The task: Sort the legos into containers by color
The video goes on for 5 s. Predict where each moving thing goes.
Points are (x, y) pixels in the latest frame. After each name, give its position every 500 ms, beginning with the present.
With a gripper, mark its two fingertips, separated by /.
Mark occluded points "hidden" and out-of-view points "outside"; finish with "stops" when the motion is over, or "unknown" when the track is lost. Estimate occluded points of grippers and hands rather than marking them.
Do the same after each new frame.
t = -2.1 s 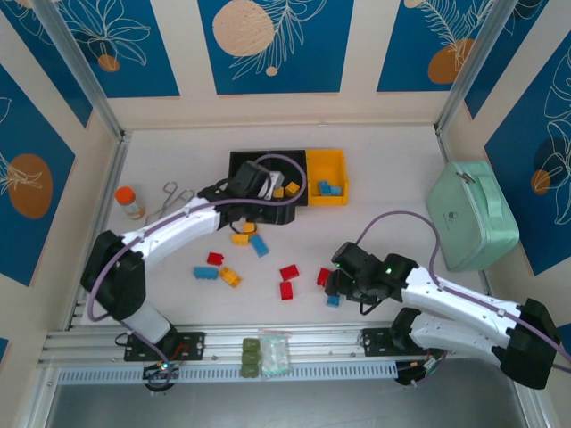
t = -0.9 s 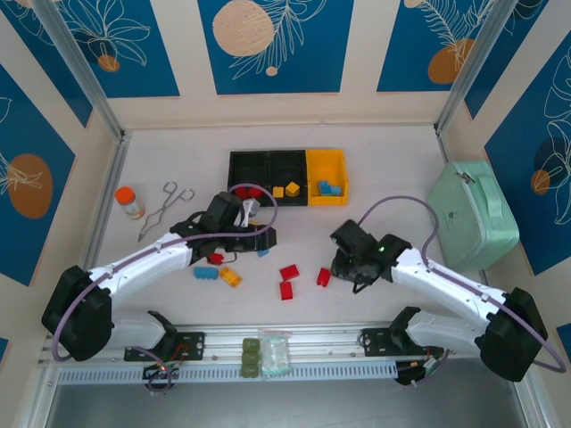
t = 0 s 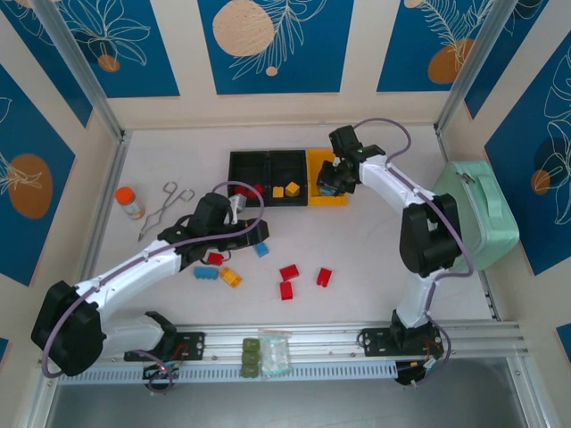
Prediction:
blue lego brick: (327, 185) (321, 173) (320, 172) hidden hidden (320, 172) (320, 172) (320, 172) (320, 172) (320, 172) hidden
robot's left gripper: (253, 235)/(267, 231) (242, 238)/(256, 233) (238, 238)/(253, 232) (229, 244)/(245, 238) (199, 263)/(224, 255) (188, 273)/(217, 268) (193, 273)/(216, 270) (194, 271)/(213, 269) (209, 241)/(227, 238) (257, 203)/(275, 203) (298, 175)/(315, 176)
robot's right gripper: (324, 185)/(332, 187) (318, 171)/(326, 174) (316, 172)/(329, 176) (316, 172)/(330, 175) (296, 206)/(315, 206) (296, 241)/(313, 238) (294, 242)/(312, 241) (294, 244)/(310, 242) (304, 238)/(321, 237) (333, 235)/(351, 239) (344, 240)/(361, 246)

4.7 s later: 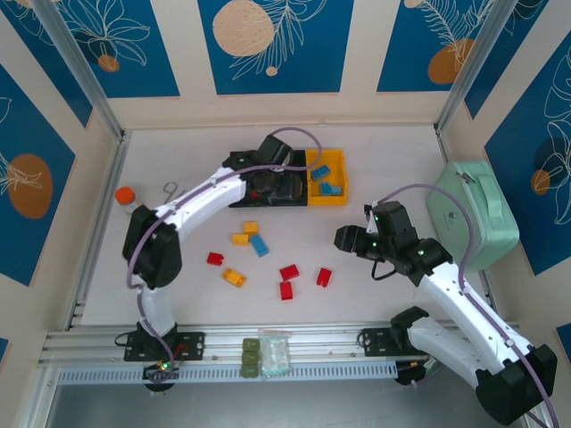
red lego brick: (324, 277) (324, 277) (324, 277) (324, 277) (324, 277) (324, 277) (324, 277) (321, 273) (297, 241) (267, 206) (251, 192)
robot's left gripper: (277, 190)/(294, 191) (308, 168)/(324, 170) (313, 169)/(329, 172) (313, 170)/(333, 175) (312, 168)/(333, 173) (283, 196)/(304, 201) (251, 247)/(271, 250) (246, 255)/(266, 257) (219, 261)/(240, 257) (205, 269)/(226, 262) (204, 271)/(225, 264)
robot's right gripper: (339, 238)/(356, 242) (346, 243)/(364, 249) (350, 245)/(367, 252) (350, 245)/(367, 252) (349, 246)/(365, 253) (333, 263)/(352, 268) (320, 267)/(340, 273) (321, 269)/(328, 271) (298, 234)/(305, 236) (263, 200)/(270, 200) (243, 177)/(250, 178)

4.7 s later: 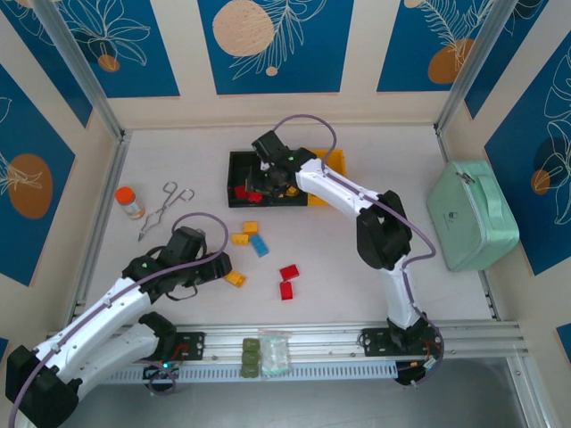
red lego brick: (256, 193) (248, 191) (241, 190) stops
robot's left gripper: (205, 271)/(226, 264) (203, 272)/(224, 264) (200, 275)/(222, 267) (198, 275)/(221, 267) (203, 261)/(227, 257) (204, 259)/(227, 258) (211, 257)/(222, 256) (225, 217)/(236, 216) (245, 182)/(255, 182) (248, 177)/(258, 178) (242, 177)/(260, 179)
robot's right gripper: (254, 188)/(261, 189) (241, 176)/(248, 177) (238, 175)/(251, 177) (253, 182)/(267, 183) (285, 229)/(299, 228) (296, 244)/(310, 244) (295, 244)/(308, 244) (296, 247)/(309, 247) (298, 249)/(312, 250) stops

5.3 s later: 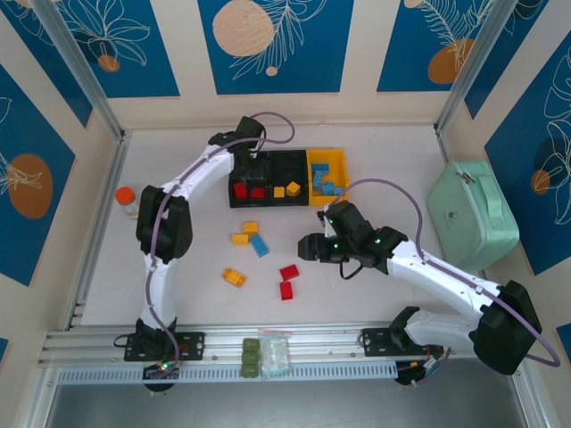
red lego brick: (289, 272) (289, 272) (289, 272) hidden hidden hidden hidden (255, 183) stops
robot's left gripper: (243, 174)/(260, 175) (235, 190)/(254, 190) (219, 244)/(238, 242) (216, 262)/(235, 258) (216, 262)/(235, 257) (213, 267)/(231, 261) (211, 272)/(229, 265) (211, 273)/(229, 265) (211, 273)/(229, 265) (212, 275)/(231, 268) (217, 278)/(239, 269)
robot's right gripper: (301, 250)/(316, 251) (296, 259)/(315, 259) (284, 268)/(304, 264) (283, 274)/(300, 269) (279, 257)/(292, 254) (260, 203)/(273, 201) (248, 178)/(261, 177) (248, 176)/(264, 175) (248, 175)/(264, 173) (258, 190)/(276, 187) (293, 235)/(311, 233)

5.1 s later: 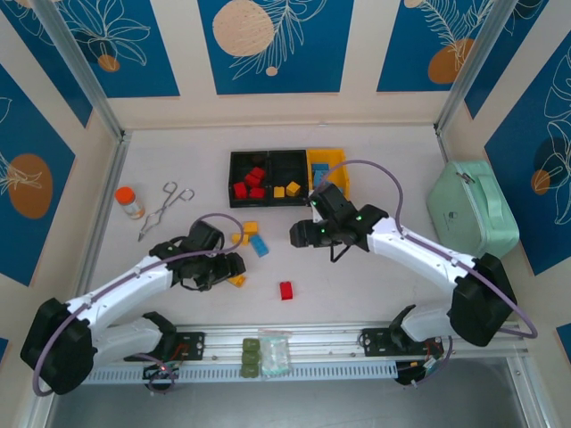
long yellow lego brick: (234, 277) (237, 274) (240, 271) (260, 227) (286, 192) (286, 179) stops
robot's left gripper: (218, 280)/(240, 270) (224, 282)/(244, 272) (237, 270)/(243, 267) (258, 227)/(265, 225) (284, 189)/(291, 188) (285, 170)/(292, 169) (277, 169)/(290, 169) (277, 169)/(291, 170) (271, 179)/(287, 180) (244, 220)/(262, 220) (209, 262)/(228, 259)
robot's right gripper: (296, 237)/(314, 236) (304, 251)/(321, 251) (309, 255)/(326, 256) (313, 254)/(331, 255) (320, 256)/(338, 258) (324, 259)/(342, 261) (325, 257)/(343, 260) (326, 257)/(343, 260) (324, 259)/(342, 262) (309, 264)/(328, 264) (278, 251)/(297, 248)

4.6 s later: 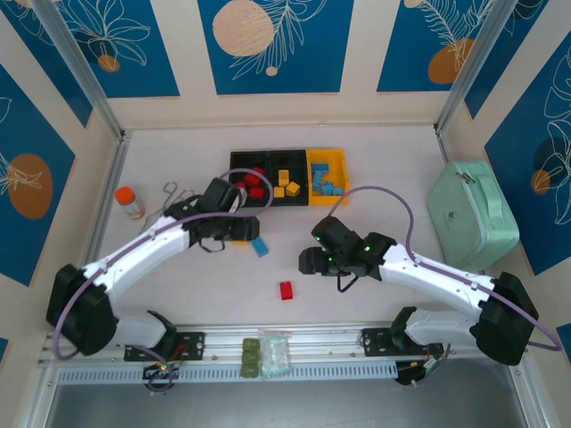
long blue lego brick: (259, 245) hidden hidden hidden hidden hidden hidden (331, 173) hidden hidden (335, 176)
robot's left gripper: (237, 230)/(255, 230) (204, 267)/(223, 262) (199, 274)/(218, 267) (201, 274)/(220, 267) (223, 266)/(240, 259) (246, 255)/(263, 250) (248, 253)/(265, 249) (246, 255)/(264, 251) (240, 254)/(258, 250) (229, 247)/(249, 244) (228, 238)/(251, 237)
robot's right gripper: (306, 264)/(325, 264) (269, 247)/(287, 244) (255, 249)/(270, 244) (268, 253)/(275, 250) (298, 234)/(306, 232) (322, 197)/(330, 197) (325, 174)/(334, 174) (326, 172)/(336, 172) (321, 170)/(336, 170) (315, 193)/(332, 193) (307, 245)/(324, 243)

